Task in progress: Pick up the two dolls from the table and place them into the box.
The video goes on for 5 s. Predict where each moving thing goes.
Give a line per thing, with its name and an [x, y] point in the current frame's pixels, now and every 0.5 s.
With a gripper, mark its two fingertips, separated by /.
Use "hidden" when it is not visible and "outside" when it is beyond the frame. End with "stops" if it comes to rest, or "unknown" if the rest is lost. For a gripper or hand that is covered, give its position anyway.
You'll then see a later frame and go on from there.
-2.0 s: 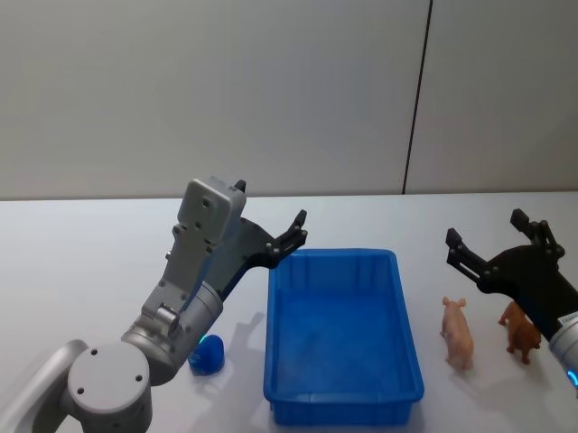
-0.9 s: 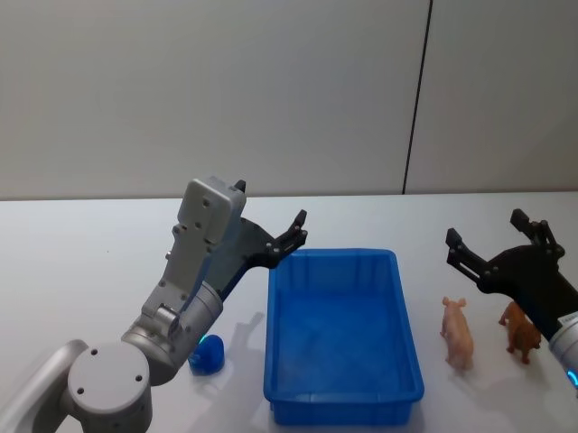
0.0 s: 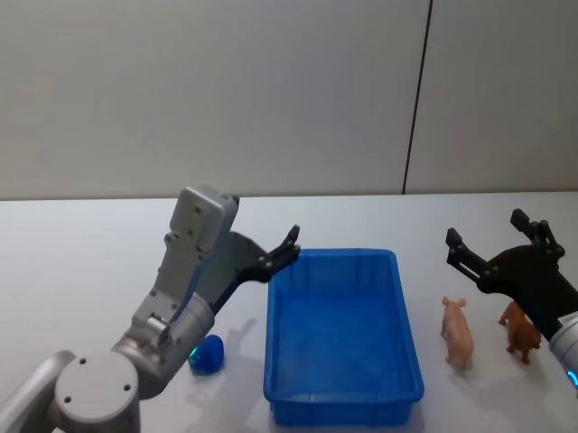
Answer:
blue toy figure: [207, 355] [207, 355] [207, 355] [207, 355] [207, 355] [207, 355] [208, 355] [206, 349] [200, 332] [209, 307] [240, 298]
robot's left gripper: [235, 201]/[292, 229] [206, 248]/[262, 274] [180, 292]/[234, 319] [171, 318]/[223, 344] [171, 335]/[221, 360] [178, 337]/[226, 361] [183, 342]/[227, 364] [193, 347]/[220, 361] [188, 335]/[211, 347] [194, 295]/[212, 307] [229, 287]/[242, 298]

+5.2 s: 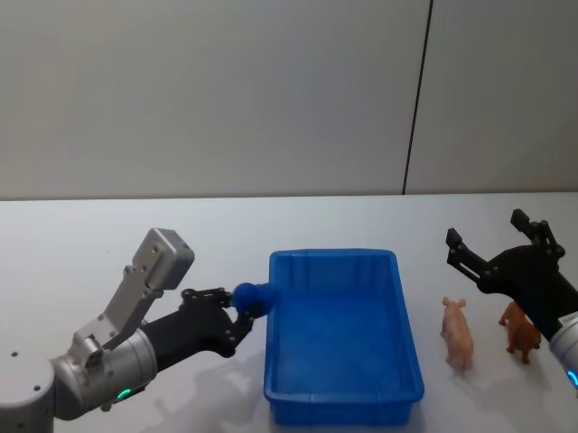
blue toy figure: [256, 300] [307, 333] [337, 366] [341, 375] stops
robot's left gripper: [247, 292]/[257, 302] [296, 303]/[306, 316] [336, 297]/[355, 336] [320, 285]/[348, 333] [282, 273]/[317, 316] [234, 272]/[278, 306] [186, 280]/[236, 305] [133, 294]/[190, 309] [84, 313]/[145, 318] [63, 323]/[127, 325] [58, 326]/[121, 327]
robot's right gripper: [452, 237]/[512, 218] [452, 237]/[512, 218] [452, 237]/[512, 218] [452, 237]/[512, 218] [452, 237]/[512, 218] [452, 237]/[512, 218] [458, 238]/[519, 219] [499, 269]/[564, 254] [543, 314]/outside [546, 329]/outside [523, 342]/outside

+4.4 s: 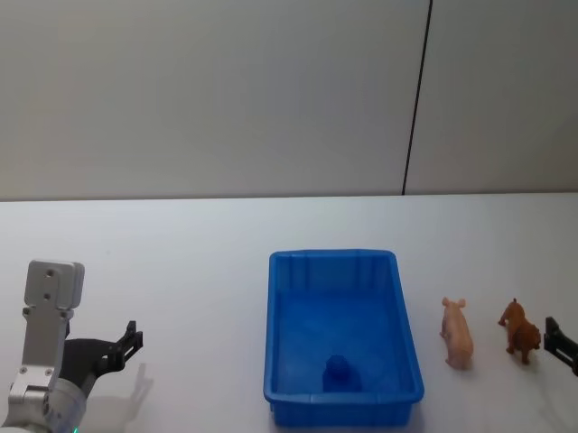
brown toy lion: [521, 331] [521, 331] [521, 331] [521, 331] [521, 331] [519, 330] [519, 317] [518, 279] [487, 239] [435, 242] [383, 282]
robot's left gripper: [66, 322]/[129, 324] [58, 326]/[122, 326] stops
robot's right gripper: [550, 327]/outside [526, 338]/outside [518, 346]/[576, 329] [504, 340]/[560, 321] [491, 343]/[544, 326] [496, 340]/[527, 330] [504, 330]/[528, 322] [508, 287]/[533, 278] [472, 251]/[496, 240] [419, 239]/[440, 227] [371, 255]/[392, 241]

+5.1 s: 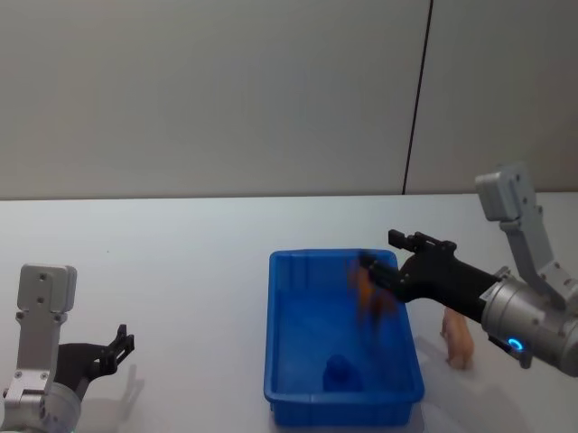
brown toy lion: [372, 290] [360, 303] [347, 315] [335, 327] stops
robot's right gripper: [365, 259]/[389, 241] [346, 271]/[387, 239] [369, 255]/[414, 228] [410, 270]/[459, 251] [435, 292]/[487, 278] [450, 308]/[503, 296] [443, 325]/[495, 315] [440, 333]/[492, 323] [434, 338]/[485, 328] [433, 340]/[480, 332] [442, 339]/[467, 334]

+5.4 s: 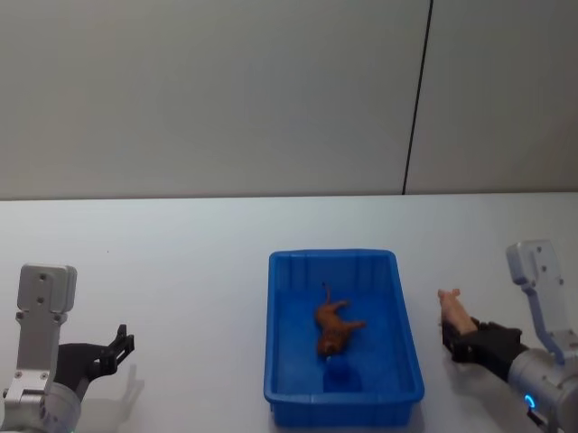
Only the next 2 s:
pink toy pig: [458, 320] [453, 282] [421, 254] [382, 266] [376, 330]
robot's right gripper: [447, 329]/[466, 325] [444, 292]/[464, 287] [409, 266]/[427, 259] [363, 270]/[385, 259] [338, 279]/[380, 257]

